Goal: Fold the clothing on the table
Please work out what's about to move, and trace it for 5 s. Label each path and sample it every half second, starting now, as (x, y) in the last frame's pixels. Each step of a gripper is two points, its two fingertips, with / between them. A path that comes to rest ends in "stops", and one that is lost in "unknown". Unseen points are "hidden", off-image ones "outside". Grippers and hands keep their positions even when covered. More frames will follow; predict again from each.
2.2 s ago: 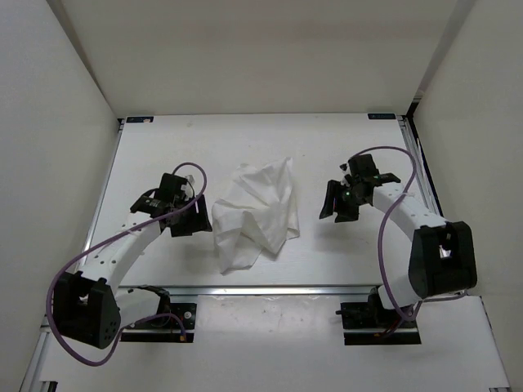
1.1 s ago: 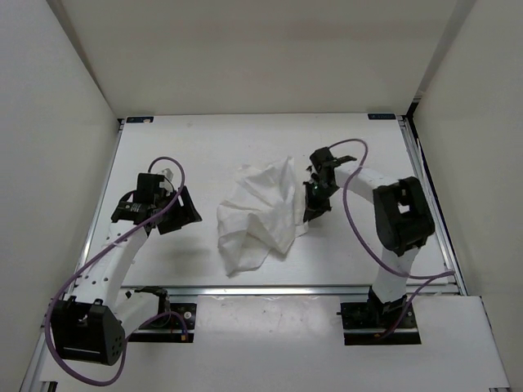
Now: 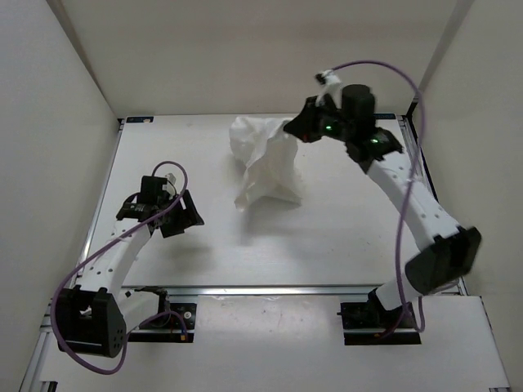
white pleated skirt: (266, 159) (271, 177) (271, 189) (271, 189) (271, 189) (263, 193) (251, 196) (245, 199) stops
robot's left gripper: (184, 230)/(202, 222) (188, 231)/(206, 223) (210, 236)/(223, 229) (222, 234)/(231, 223) (242, 227)/(242, 227) (212, 217)/(212, 217) (209, 229)/(209, 229) (209, 235)/(209, 235) stops
robot's right gripper: (283, 128)/(283, 128) (311, 211)/(311, 211) (330, 193)/(349, 197) (317, 199)/(336, 202) (325, 206)/(344, 211) (318, 216)/(333, 222) (289, 221)/(300, 228) (292, 223)/(302, 231) (294, 231)/(303, 240) (284, 238)/(292, 244) (282, 241)/(282, 241)

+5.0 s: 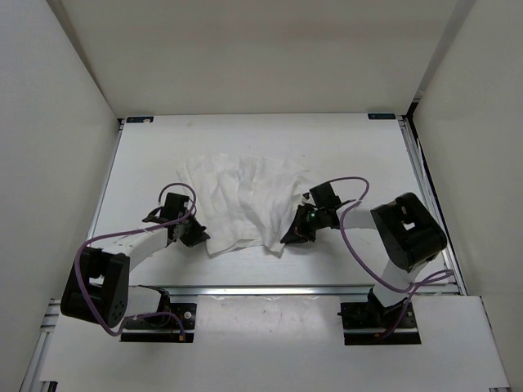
white pleated skirt: (244, 201) (255, 193) (250, 208) (249, 208) (251, 202) (254, 170) (258, 145) (265, 204) (272, 210) (273, 202) (270, 205)
robot's left gripper: (207, 237)/(207, 237) (213, 209)/(213, 209) (207, 242)/(207, 242) (209, 243)/(209, 243) (209, 243)/(209, 243) (212, 159)/(212, 159) (208, 139)/(208, 139) (214, 165)/(214, 165) (230, 174)/(230, 174) (231, 159)/(231, 159) (228, 198)/(228, 198)
robot's right gripper: (283, 241)/(283, 241) (320, 208)/(320, 208) (330, 225)/(336, 227) (306, 246)/(311, 249) (299, 248)/(299, 248) (317, 149)/(317, 149) (323, 138)/(323, 138) (347, 168)/(347, 168) (327, 186)/(327, 186) (326, 166)/(326, 166) (323, 206)/(323, 206)

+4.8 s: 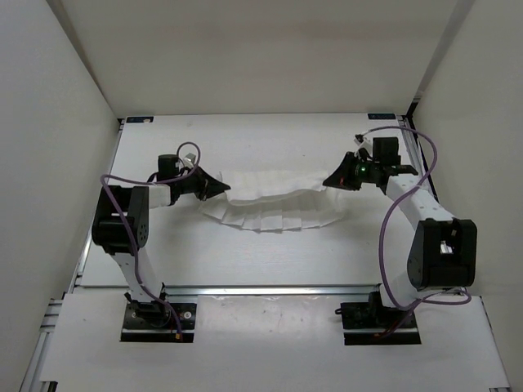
white pleated skirt: (273, 199) (268, 210) (269, 211) (272, 212) (279, 212) (278, 214) (272, 218) (268, 221) stops
robot's left gripper: (229, 187)/(229, 187) (229, 212)/(229, 212) (227, 219)/(227, 219) (215, 221)/(224, 216) (208, 205)/(218, 200) (202, 222)/(211, 217) (196, 230)/(205, 225) (198, 231)/(207, 226) (196, 232)/(206, 227) (191, 233)/(200, 228) (190, 236)/(199, 231)
robot's right gripper: (325, 183)/(325, 183) (323, 231)/(323, 231) (325, 227)/(325, 227) (333, 222)/(337, 223) (344, 181)/(364, 185) (340, 179)/(355, 185) (324, 193)/(335, 199) (314, 221)/(315, 221) (328, 206)/(338, 211) (323, 215)/(332, 221) (336, 213)/(346, 220)

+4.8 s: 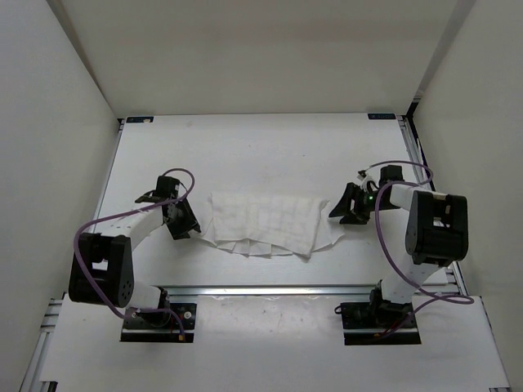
white pleated skirt: (269, 223) (273, 224) (274, 225) (270, 225) (272, 223) (282, 217) (284, 217) (284, 221) (283, 219) (273, 215) (261, 210)
robot's left gripper: (190, 236)/(199, 230) (189, 237)/(198, 232) (189, 237)/(198, 232) (187, 238)/(197, 233) (189, 237)/(198, 232) (193, 202)/(204, 197) (212, 191)/(215, 190) (220, 204)/(220, 204) (224, 221)/(224, 221) stops
robot's right gripper: (330, 215)/(340, 221) (342, 210)/(351, 217) (344, 212)/(353, 219) (323, 215)/(330, 222) (310, 227)/(310, 227) (339, 217)/(339, 217) (329, 230)/(329, 230) (335, 228)/(335, 228) (341, 221)/(341, 221) (324, 200)/(324, 200) (278, 184)/(278, 184)

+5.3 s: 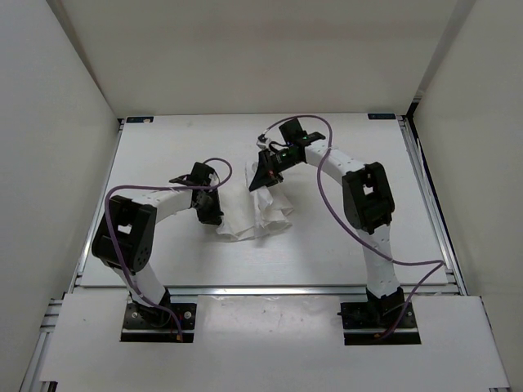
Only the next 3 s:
robot's left gripper: (222, 223)/(222, 223) (220, 222)/(220, 222) (218, 220)/(218, 220) (207, 217)/(207, 217) (226, 196)/(226, 196) (218, 231)/(218, 231) (198, 203)/(215, 195)
robot's right gripper: (250, 189)/(250, 189) (238, 191)/(238, 191) (225, 200)/(227, 203) (224, 189)/(225, 190) (254, 203)/(254, 203) (264, 198)/(264, 198) (297, 185)/(305, 188)

